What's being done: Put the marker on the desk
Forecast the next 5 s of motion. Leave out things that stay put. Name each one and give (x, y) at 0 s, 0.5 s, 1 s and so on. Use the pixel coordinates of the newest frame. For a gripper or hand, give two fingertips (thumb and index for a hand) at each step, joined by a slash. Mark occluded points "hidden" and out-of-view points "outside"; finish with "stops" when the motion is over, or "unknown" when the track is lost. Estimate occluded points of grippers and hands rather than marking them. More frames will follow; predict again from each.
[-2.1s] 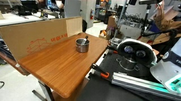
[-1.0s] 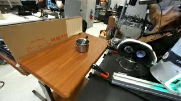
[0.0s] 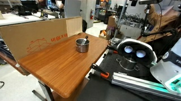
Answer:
operator's hand: outside outside outside (135, 10)/(132, 9) (133, 17)/(130, 16) (134, 19)/(131, 18) (136, 20)/(133, 20) (137, 21)/(134, 21) (139, 21)/(136, 20) stops
gripper: (131, 1)/(133, 6) outside/(129, 7) (115, 3)/(121, 11) (103, 6)/(111, 14) (92, 14)/(102, 18) (82, 21)/(93, 24) (77, 29)/(89, 31) (77, 34)/(89, 36) (77, 34)/(89, 36) (79, 37)/(90, 38) (82, 38)/(87, 39)

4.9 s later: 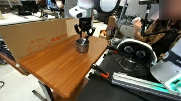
black and white marker: (84, 42) (83, 41) (83, 40) (81, 37) (77, 34) (76, 34) (75, 34) (72, 37) (71, 43) (67, 49) (68, 52)
operator's hand: (139, 21)/(136, 21) (140, 19)/(138, 19) (141, 13)/(138, 12) (137, 10)/(134, 9) (139, 4)/(136, 3) (135, 8)/(132, 6) (131, 11)/(128, 9) (126, 16)/(122, 15) (123, 23)/(119, 23) (122, 28)/(118, 28) (121, 31)/(118, 30)
gripper: (81, 38)/(87, 39) (83, 38)/(86, 39) (83, 37)/(85, 37) (80, 34)/(83, 35) (78, 29)/(80, 30) (74, 24)/(77, 25) (75, 27)/(78, 28) (71, 31)/(75, 31) (69, 38)/(72, 37) (65, 44)/(68, 43) (62, 46)/(65, 45)

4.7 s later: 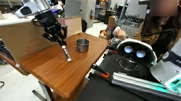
black and white marker: (65, 51) (72, 52) (78, 53) (77, 53) (74, 54) stops
operator's hand: (121, 31)/(118, 30) (121, 31)/(118, 30) (122, 30)/(118, 30) (124, 25)/(121, 24) (129, 16)/(126, 14) (132, 10)/(129, 8) (127, 21)/(123, 20) (122, 32)/(118, 32) (119, 40)/(115, 40) outside outside
gripper: (63, 45)/(66, 44) (61, 47)/(66, 45) (55, 47)/(66, 43) (54, 46)/(66, 42) (51, 41)/(64, 37) (53, 34)/(69, 31) (57, 22)/(74, 21) stops

